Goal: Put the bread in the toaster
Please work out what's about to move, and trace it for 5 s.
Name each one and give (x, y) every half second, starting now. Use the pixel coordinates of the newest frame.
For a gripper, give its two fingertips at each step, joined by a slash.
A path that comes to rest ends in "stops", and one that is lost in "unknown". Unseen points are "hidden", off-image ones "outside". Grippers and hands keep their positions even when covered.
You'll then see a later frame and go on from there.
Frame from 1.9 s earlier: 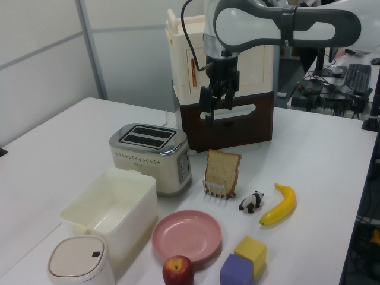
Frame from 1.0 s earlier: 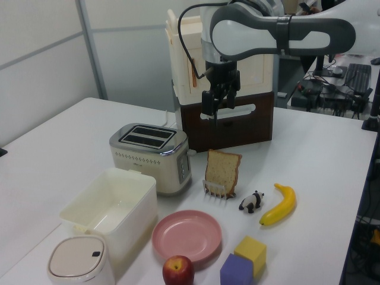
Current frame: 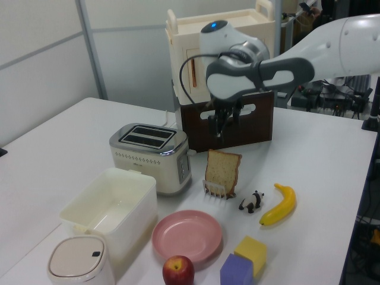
slice of bread: (223, 173) (223, 173) (223, 173) (223, 173) (222, 171) (219, 168) (208, 145) (205, 124) (193, 109) (173, 110) (160, 114)
metal toast rack: (220, 185) (220, 185) (220, 185) (220, 185) (216, 180) stops
gripper: (236, 123)/(221, 139) (238, 132)/(223, 149) (240, 141)/(225, 158) (242, 146)/(228, 163) (237, 154)/(232, 160) (232, 154)/(230, 157) (215, 129)/(214, 130) (216, 112)/(214, 114) (212, 95)/(211, 96) (188, 95)/(186, 96) (174, 106)/(173, 107)

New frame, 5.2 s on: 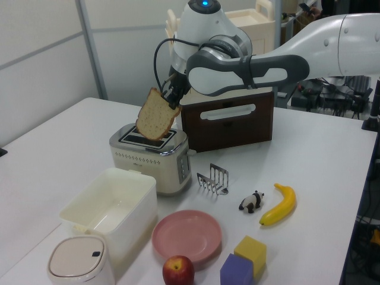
slice of bread: (157, 115) (163, 113) (163, 120) (162, 121) (160, 123) (158, 124) (162, 129) stops
gripper: (174, 105)/(173, 107) (180, 104)/(178, 105) (180, 110)/(179, 112) (179, 110)/(177, 111) (177, 113)/(175, 115) (176, 116)/(174, 118) (181, 108)/(165, 124) (181, 108)/(164, 125) (192, 97)/(173, 113) (197, 98)/(178, 114) (203, 97)/(183, 113)

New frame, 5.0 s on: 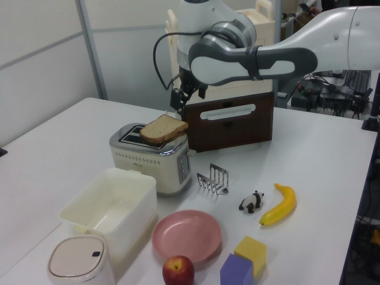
gripper: (202, 97)/(182, 113) (228, 92)/(207, 107) (233, 96)/(212, 110) (231, 98)/(210, 112) (218, 100)/(196, 112) (191, 116)/(169, 129) (184, 111)/(162, 123) (172, 114)/(152, 127) (172, 115)/(153, 129) (168, 119)/(149, 133) (167, 126)/(149, 142)

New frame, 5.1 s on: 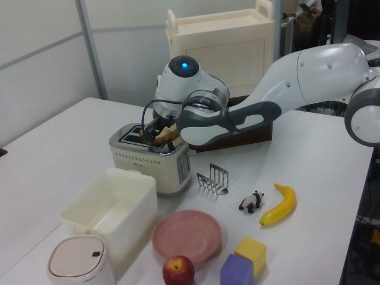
slice of bread: (163, 129) (163, 129) (163, 128) (163, 127) (164, 118) (158, 105) (145, 113) (142, 126) (145, 132) (150, 126) (147, 125)
gripper: (167, 126)/(149, 142) (167, 129)/(150, 145) (163, 132)/(155, 140) (161, 133)/(158, 136) (158, 120)/(155, 122) (157, 96)/(154, 98) (140, 108)/(136, 109) (140, 122)/(136, 123) (144, 120)/(141, 121) (148, 115)/(144, 115) (146, 118)/(142, 118)

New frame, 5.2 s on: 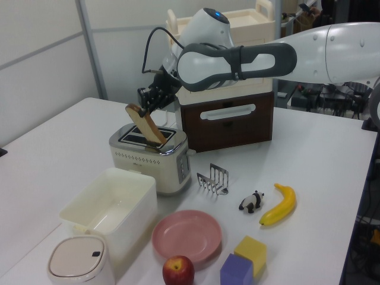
slice of bread: (146, 125) (146, 119) (143, 124) (140, 124) (136, 124) (135, 125) (135, 127) (136, 128) (138, 129) (140, 127) (142, 127)
gripper: (145, 115)/(141, 114) (145, 111)/(141, 111) (142, 117)/(138, 117) (138, 116)/(135, 116) (136, 115)/(133, 116) (134, 117)/(131, 117) (135, 119)/(131, 120) (136, 123)/(132, 123) (138, 121)/(135, 121) (141, 118)/(138, 118) (144, 116)/(141, 115)

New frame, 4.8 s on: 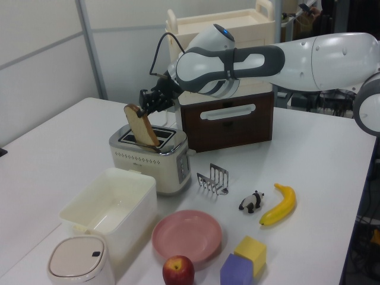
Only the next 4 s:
slice of bread: (141, 126) (142, 127) (142, 128) (140, 126) (141, 143) (140, 149) stops
gripper: (143, 116)/(139, 115) (145, 118)/(141, 118) (144, 118)/(141, 117) (143, 114)/(140, 114) (146, 116)/(139, 116) (153, 113)/(134, 113) (202, 86)/(186, 93) (233, 90)/(220, 109) (236, 106)/(218, 122)

